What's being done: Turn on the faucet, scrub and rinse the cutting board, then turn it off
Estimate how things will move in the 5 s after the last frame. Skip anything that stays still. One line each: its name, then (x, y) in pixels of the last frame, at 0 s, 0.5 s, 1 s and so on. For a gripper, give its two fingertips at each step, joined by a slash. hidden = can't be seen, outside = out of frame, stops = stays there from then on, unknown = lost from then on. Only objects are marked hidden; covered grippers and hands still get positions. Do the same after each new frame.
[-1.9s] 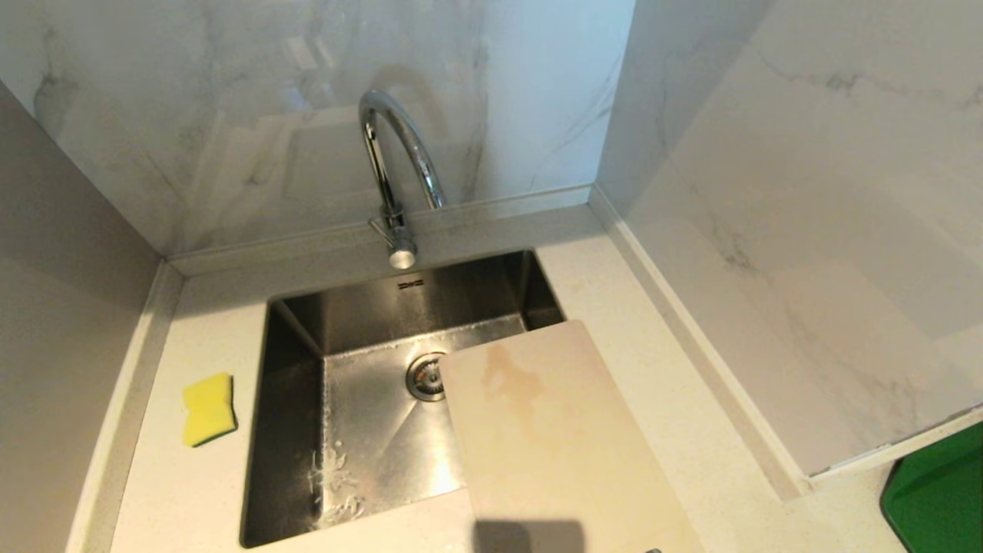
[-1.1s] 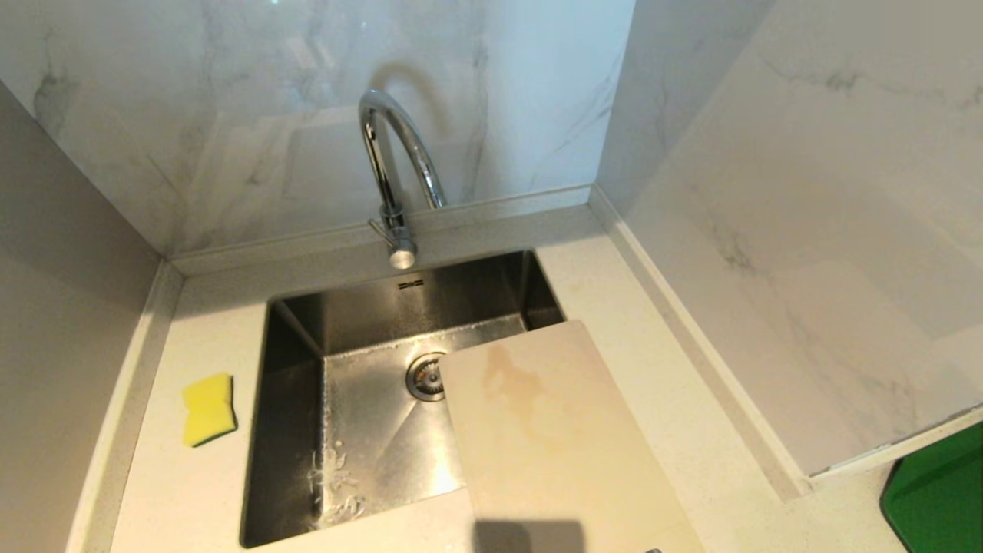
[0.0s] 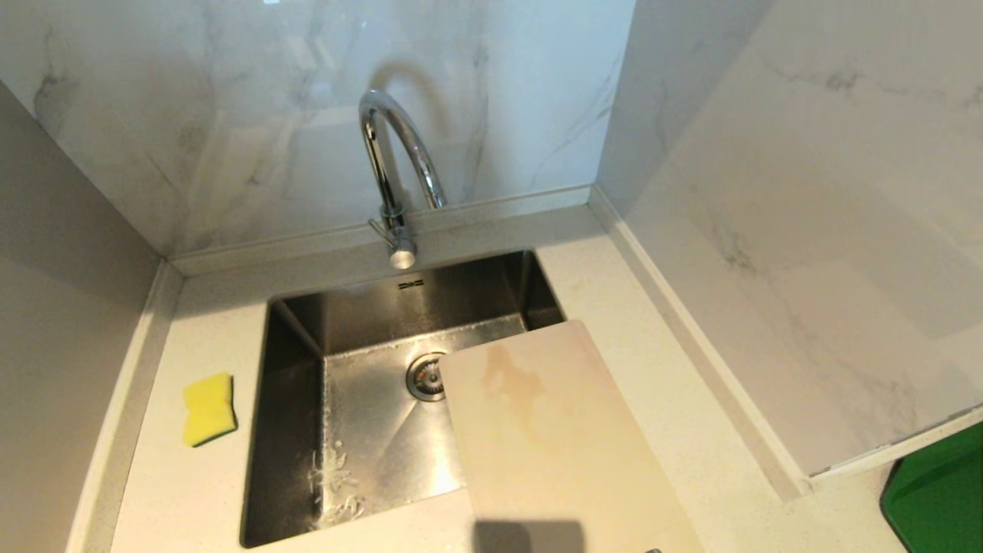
robot's left gripper: outside (7, 435)/(8, 436) (163, 299)/(164, 299) (275, 215)/(276, 215) (333, 213)/(333, 213) (346, 220)/(347, 220) (354, 217)/(355, 217) (359, 210)/(360, 210) (363, 215)/(364, 214) (368, 215)/(369, 215) (377, 222)/(377, 221)

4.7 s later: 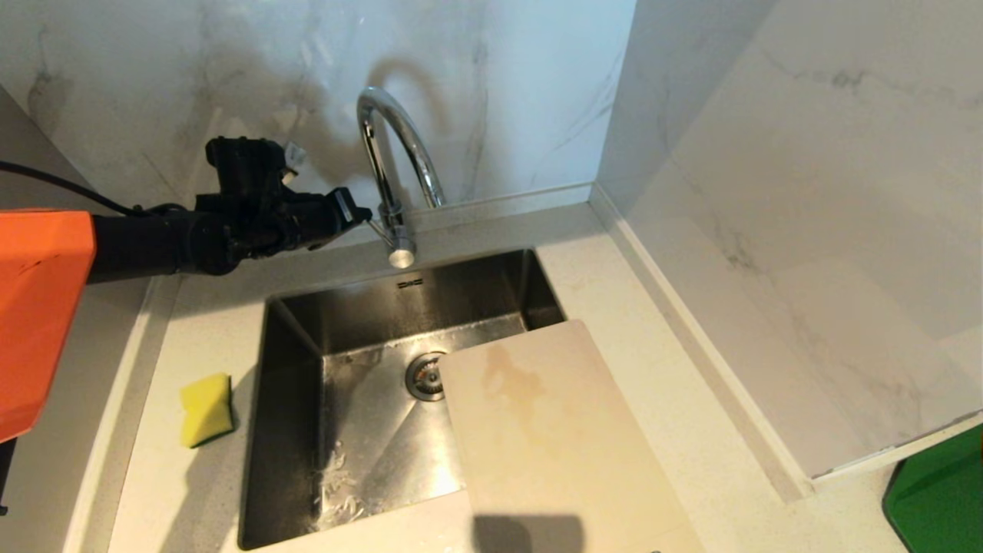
robot's left gripper: (373, 217)/(374, 217) (378, 226)/(378, 226) (377, 235)/(378, 235) (368, 238)/(369, 238) (300, 268)/(301, 268) (227, 309)/(228, 309) (146, 409)/(148, 409) (101, 459)/(142, 457) (119, 446)/(185, 434) (151, 434)/(219, 415) (178, 426)/(245, 410)

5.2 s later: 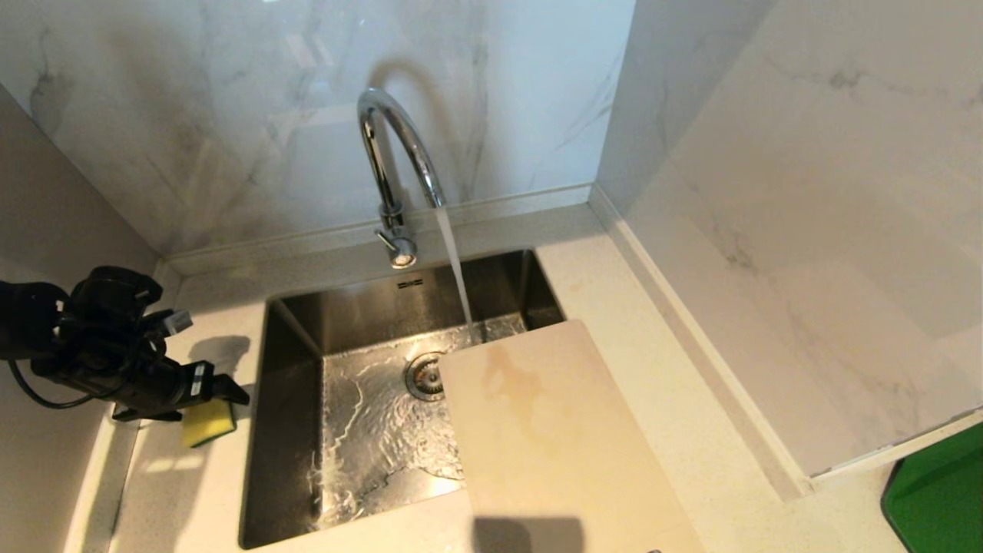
yellow and green sponge: (209, 409) (209, 409) (217, 404) (207, 394) (153, 378) (92, 419) (40, 484) (18, 545) hidden hidden hidden
robot's left gripper: (182, 420)/(249, 404) (188, 419)/(254, 403) (208, 415)/(239, 407) (215, 403)/(218, 402) (167, 387)/(170, 387) (108, 430)/(111, 431) (67, 488)/(70, 489) outside outside outside outside

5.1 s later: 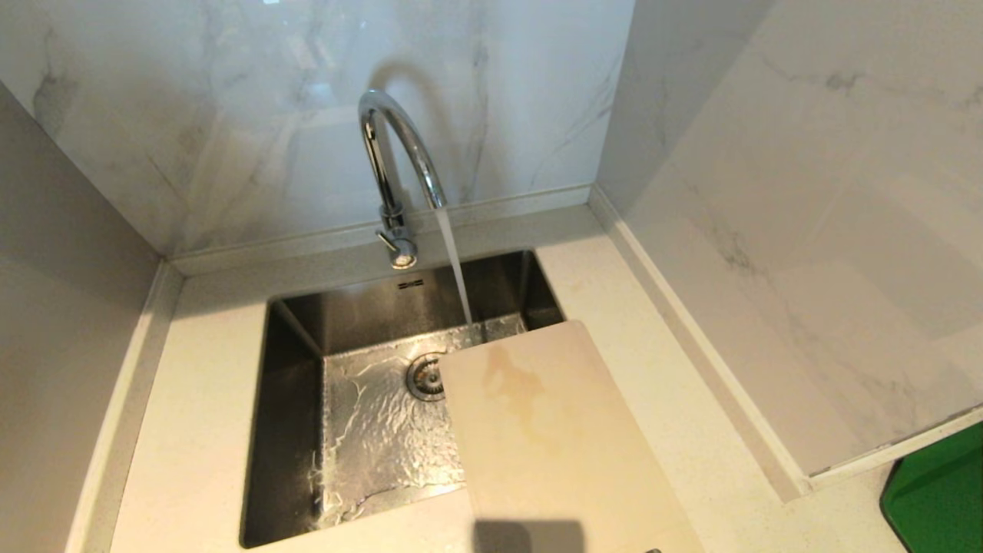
beige cutting board: (558, 472) (558, 472) (558, 472) (558, 472) (558, 472) (558, 472) (558, 472) (557, 468) (555, 411) (553, 363) (555, 356)
chrome faucet handle: (389, 243) (389, 243) (389, 243) (389, 243) (389, 243) (389, 243) (389, 243) (389, 241) (398, 211) (406, 185) (407, 181)

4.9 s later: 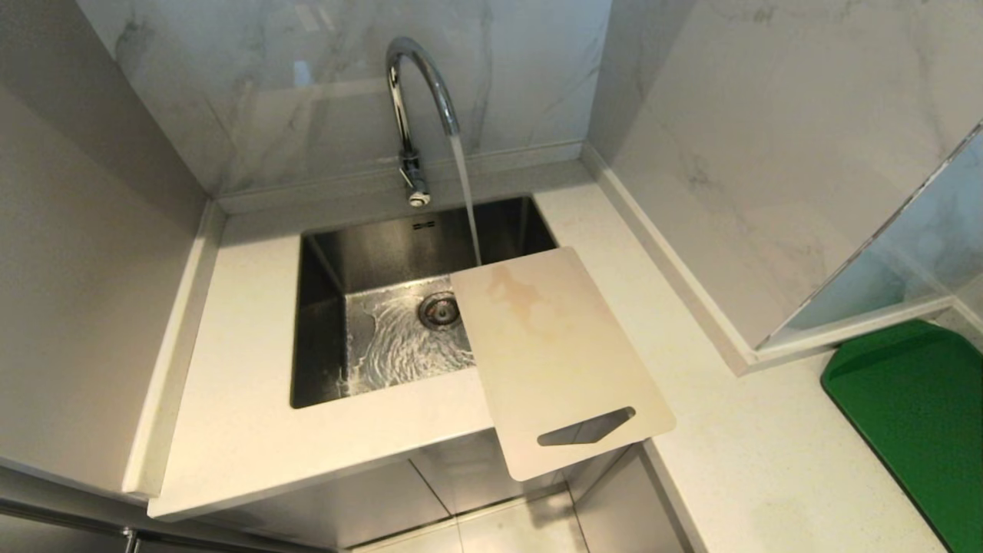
robot's right gripper: outside outside (981, 478)/outside (753, 412)/(772, 442) (653, 412)/(687, 478) (631, 437)/(676, 516) (624, 450)/(673, 529) (610, 434)/(656, 511) (603, 431)/(648, 505) (595, 424)/(637, 495) (592, 425)/(633, 494)

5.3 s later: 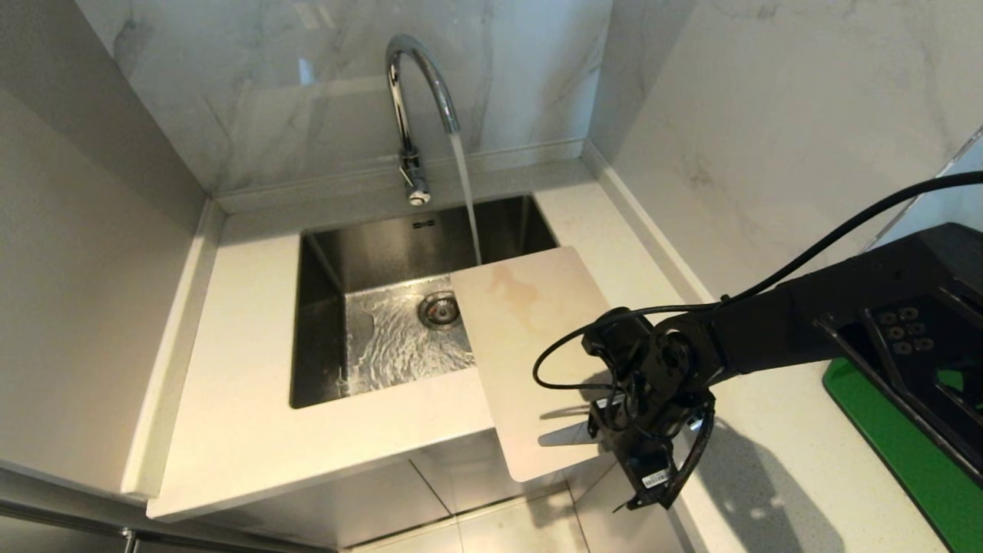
beige cutting board: (555, 356) (556, 362) (557, 364) (558, 365) (559, 371) (560, 376) (568, 387) (587, 406) (591, 380) (590, 343) (604, 320)
robot's right gripper: (594, 429)/(635, 499) (600, 451)/(645, 522) (598, 460)/(643, 529) (594, 458)/(638, 524) (608, 472)/(629, 500) (613, 466)/(622, 477) (643, 439)/(654, 450) (708, 424)/(723, 434) (694, 375)/(706, 382) (702, 300)/(710, 306) (710, 249)/(716, 254)

